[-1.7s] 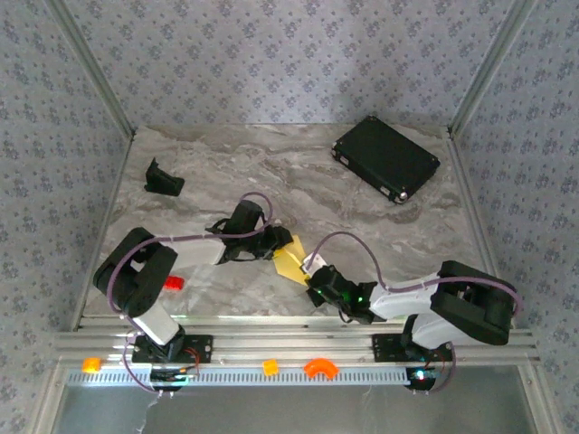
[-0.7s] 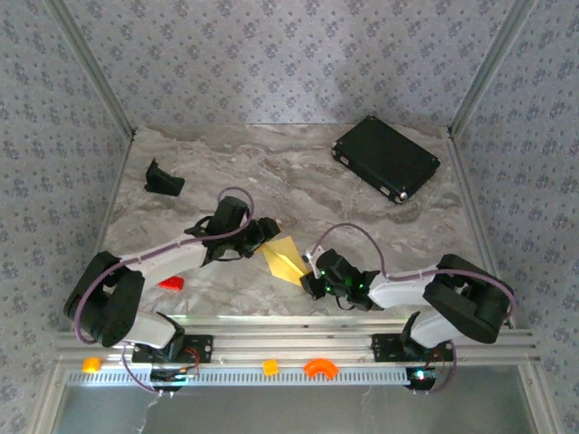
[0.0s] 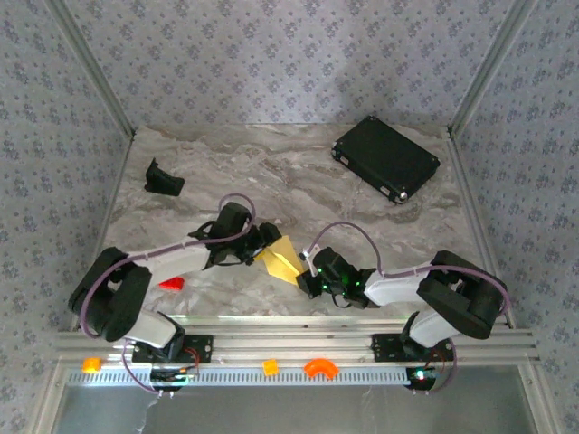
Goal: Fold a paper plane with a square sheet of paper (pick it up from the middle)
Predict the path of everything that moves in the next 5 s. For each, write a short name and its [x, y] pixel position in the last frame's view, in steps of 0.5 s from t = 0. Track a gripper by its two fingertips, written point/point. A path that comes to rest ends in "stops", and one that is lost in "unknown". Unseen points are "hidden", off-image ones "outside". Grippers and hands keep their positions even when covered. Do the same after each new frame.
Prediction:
robot's left gripper: [264, 251]/[279, 237] [275, 248]/[281, 242] [278, 245]/[279, 245] stops

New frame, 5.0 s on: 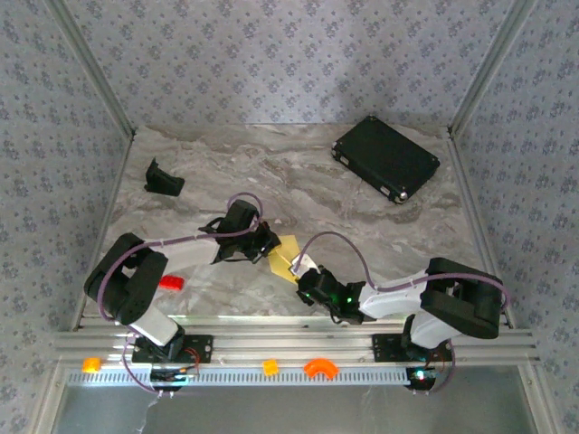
robot's left gripper: [279, 245]/[280, 244] [277, 246]/[279, 244] [256, 242]/[268, 228] [256, 245]/[268, 233] [268, 248]/[268, 247] [280, 249]/[280, 249] [280, 249]/[280, 249] [282, 248]/[282, 248] [286, 247]/[286, 247] stops

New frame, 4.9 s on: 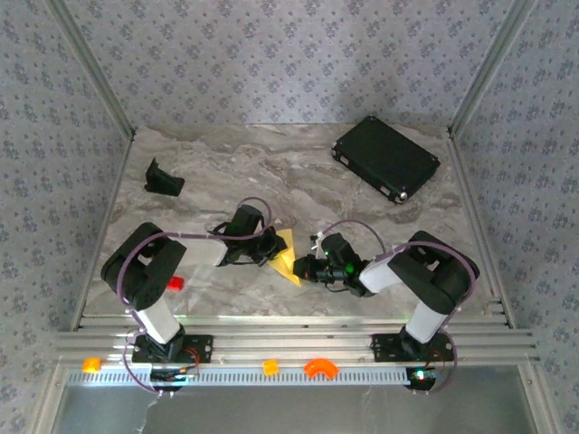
robot's right gripper: [292, 270]/[292, 270] [291, 270]/[292, 270] [291, 270]/[292, 270] [291, 271]/[293, 272] [294, 277]/[294, 277] [295, 283]/[295, 283] [297, 286]/[297, 286] [297, 287]/[297, 287] [299, 286]/[303, 287] [293, 273]/[293, 273] [286, 278]/[286, 278]

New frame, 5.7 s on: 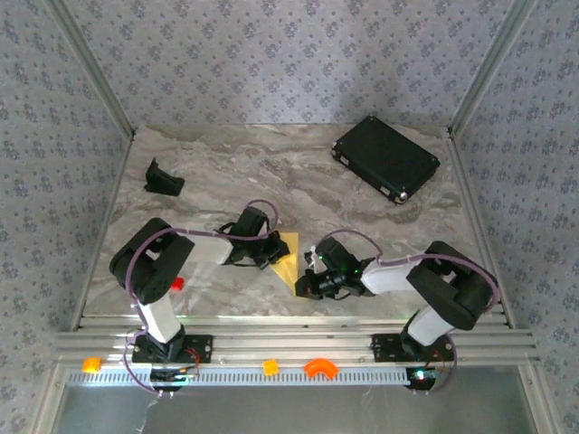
robot's left gripper: [288, 254]/[288, 254] [284, 256]/[284, 255] [285, 255]/[285, 255] [282, 256]/[282, 256] [280, 254]/[281, 253] [275, 253]/[275, 253] [258, 241]/[258, 240] [268, 234]/[268, 233] [280, 253]/[280, 253] [263, 240]/[263, 240] [273, 236]/[273, 236]
robot's right gripper: [295, 294]/[295, 294] [297, 278]/[297, 278] [289, 273]/[289, 273] [289, 275]/[289, 275] stops

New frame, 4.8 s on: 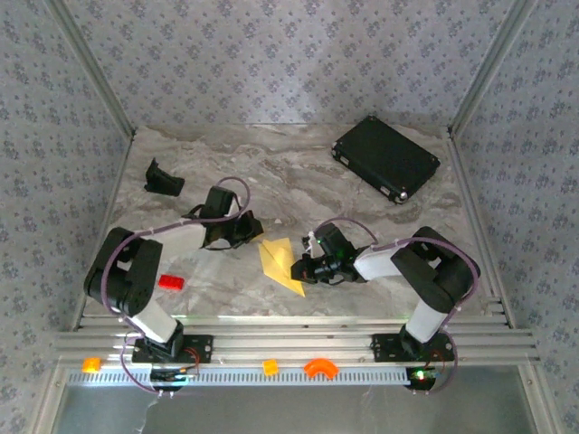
yellow folded paper: [280, 264] [281, 265] [283, 266] [285, 265] [286, 265] [286, 265] [286, 264] [286, 264] [286, 263] [286, 263] [298, 250]
robot's left gripper: [263, 232]/[263, 232] [277, 246]/[278, 246] stops
robot's right gripper: [291, 278]/[291, 278] [291, 278]/[291, 278] [293, 279]/[293, 279] [284, 270]/[285, 270] [295, 283]/[295, 283] [284, 269]/[285, 269] [308, 299]/[311, 299] [307, 290]/[316, 295] [303, 291]/[311, 295] [299, 279]/[305, 283] [302, 279]/[303, 280]

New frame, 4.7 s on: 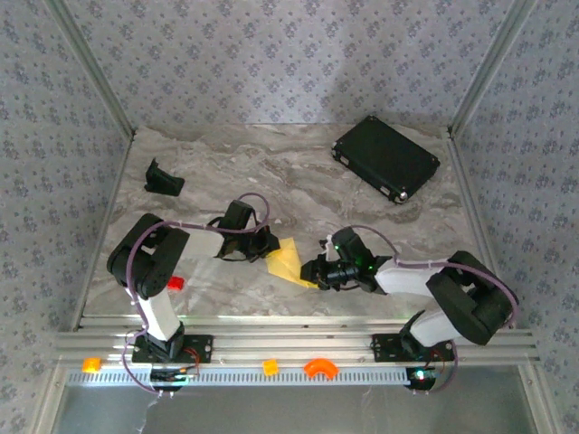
yellow folded paper: [287, 262] [305, 242] [323, 222] [312, 244] [299, 253] [297, 254] [299, 256] [305, 254] [307, 254] [306, 255] [305, 259]
robot's left gripper: [279, 248]/[280, 248] [273, 248]/[277, 245] [248, 227]/[256, 221] [228, 234]/[237, 226] [224, 238]/[234, 229] [234, 239]/[242, 231] [240, 240]/[248, 232] [258, 243]/[261, 239] [290, 238]/[291, 238] [300, 244]/[301, 244] [300, 250]/[300, 250]
robot's right gripper: [298, 278]/[301, 280] [307, 277]/[307, 277] [335, 253]/[335, 253] [326, 262]/[327, 261] [292, 282]/[302, 271] [300, 263]/[304, 263] [302, 272]/[305, 273] [302, 266]/[305, 269] [337, 249]/[344, 254] [340, 261]/[347, 267] [326, 262]/[335, 270]

